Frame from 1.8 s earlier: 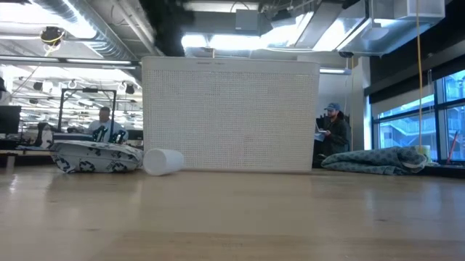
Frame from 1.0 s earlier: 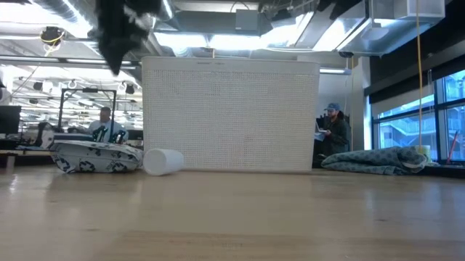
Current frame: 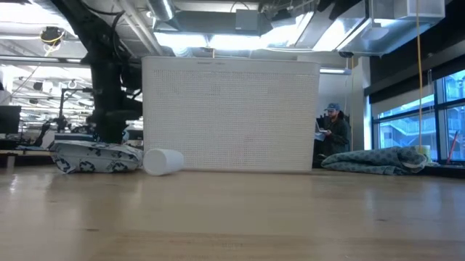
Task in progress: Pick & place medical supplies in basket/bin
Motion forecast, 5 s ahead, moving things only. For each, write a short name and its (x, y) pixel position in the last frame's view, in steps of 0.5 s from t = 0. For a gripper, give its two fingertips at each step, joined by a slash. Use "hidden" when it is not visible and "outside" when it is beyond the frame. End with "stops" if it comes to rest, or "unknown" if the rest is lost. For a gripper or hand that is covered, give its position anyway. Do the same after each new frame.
white package with blue logos: (97, 157) (113, 159) (144, 161) (178, 163) (181, 163) (183, 164) (185, 164) (185, 164) (198, 165) (216, 167) (214, 167)
white perforated basket: (230, 115) (242, 112) (246, 112) stops
white plastic bottle: (163, 162) (177, 162) hidden hidden hidden hidden hidden hidden hidden hidden hidden
robot's left gripper: (114, 154)/(114, 154) (92, 160)/(92, 160) (65, 161)/(65, 161) (113, 99)/(113, 99) (131, 129)/(131, 129) (121, 158)/(121, 158) (120, 140)/(120, 140) (148, 132)/(149, 132) (164, 158)/(164, 158) (182, 163)/(182, 163) (186, 162)/(186, 162)
robot's right gripper: (320, 11)/(331, 19) (315, 3)/(326, 13) outside/(304, 2) (280, 7)/(291, 35) outside/(247, 43) (198, 88)/(255, 126) (323, 91)/(359, 112) (281, 15)/(297, 73) (271, 76)/(294, 123) (276, 141)/(309, 184) (239, 148)/(274, 192)

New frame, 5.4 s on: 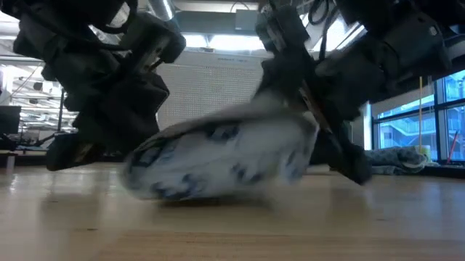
white package with blue logos: (222, 152) (236, 115) (239, 99) (247, 67) (262, 35) (276, 4) (253, 62) hidden hidden hidden hidden
robot's left gripper: (168, 164)/(168, 164) (173, 157)/(174, 155) (163, 156)/(174, 140) (148, 129)/(158, 112) (151, 63)/(158, 42) (175, 3)/outside outside (158, 13)/outside (158, 17)/(161, 5) (155, 23)/(158, 11) (155, 24)/(158, 12)
robot's right gripper: (229, 135)/(256, 174) (211, 103)/(225, 132) (213, 94)/(227, 124) (216, 39)/(224, 71) outside outside (259, 65)/(256, 66) (268, 101)/(261, 105) (268, 98)/(260, 103) (267, 98)/(258, 105) (276, 110)/(263, 118)

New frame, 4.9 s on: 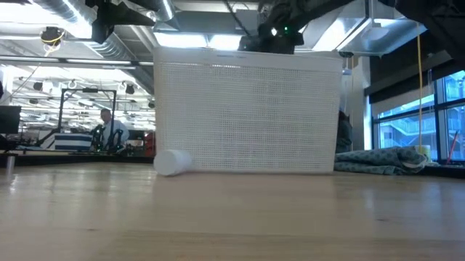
robot's left gripper: (154, 24)/(158, 12) (156, 27)/(159, 15) (154, 20)/(156, 8) (152, 19)/(151, 5) (153, 20)/(153, 5) (141, 17)/outside (87, 60)/(76, 37) outside outside outside (39, 108)/(33, 97)
robot's right gripper: (275, 111)/(264, 119) (278, 108)/(263, 118) (255, 67)/(246, 80) outside/(232, 9) outside outside/(251, 0) outside/(265, 20) outside/(258, 31) outside/(256, 28) outside/(256, 28) outside/(246, 3)

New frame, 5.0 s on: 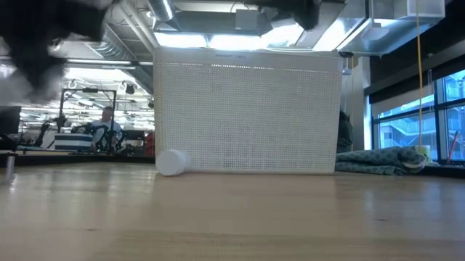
small whitish plastic packet: (26, 86) hidden hidden hidden hidden hidden hidden hidden hidden (240, 24) hidden
robot's left gripper: (39, 108)/(33, 97) outside outside outside outside outside outside outside outside outside (153, 27)/(161, 18)
robot's right gripper: outside/(246, 3) outside outside outside outside outside outside outside outside (230, 17)/(235, 20) (269, 82)/(272, 86)

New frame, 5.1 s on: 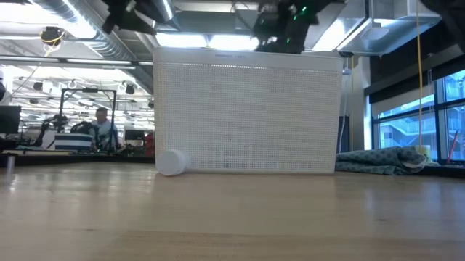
robot's left gripper: (156, 33)/(164, 24) (163, 48)/(171, 40) (162, 49)/(170, 41) (157, 54)/(162, 49) (136, 53)/(135, 44) (48, 58)/(35, 46) outside outside outside outside outside
robot's right gripper: (272, 93)/(275, 96) (276, 130)/(280, 132) (272, 144)/(277, 145) (270, 140)/(278, 142) (240, 76)/(250, 83) (209, 3)/(221, 25) outside (222, 6)/(225, 35) (210, 12)/(213, 41) (211, 13)/(214, 41) (209, 17)/(212, 43)

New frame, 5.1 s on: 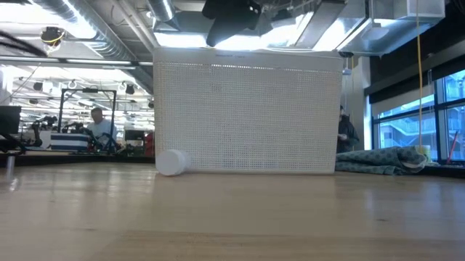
robot's left gripper: outside outside outside (113, 6)/outside outside outside outside outside outside outside outside
robot's right gripper: (209, 17)/(212, 43) (209, 18)/(212, 44) (218, 18)/(221, 43) outside outside outside outside outside outside outside outside

